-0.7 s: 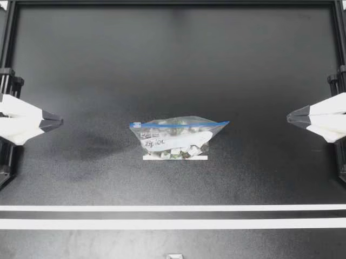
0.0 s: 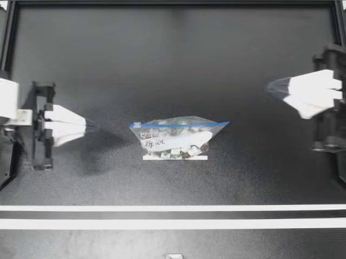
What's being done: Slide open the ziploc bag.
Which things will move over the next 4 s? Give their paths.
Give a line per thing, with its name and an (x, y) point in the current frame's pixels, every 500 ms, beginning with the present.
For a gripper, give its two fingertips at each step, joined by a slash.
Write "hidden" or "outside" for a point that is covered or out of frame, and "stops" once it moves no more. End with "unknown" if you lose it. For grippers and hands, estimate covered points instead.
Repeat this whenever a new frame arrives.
left gripper: (99, 126)/(99, 128) (115, 125)/(116, 134) (131, 124)/(132, 138) (139, 123)/(140, 137) (141, 128)/(142, 135) (142, 131)/(142, 133) stops
right gripper: (267, 87)/(267, 90) (204, 87)/(203, 95) (150, 86)/(148, 102) (137, 95)/(134, 115) (135, 109)/(132, 128) (136, 118)/(135, 133) (137, 125)/(137, 133) (146, 128)/(146, 132) (174, 125)/(174, 129)

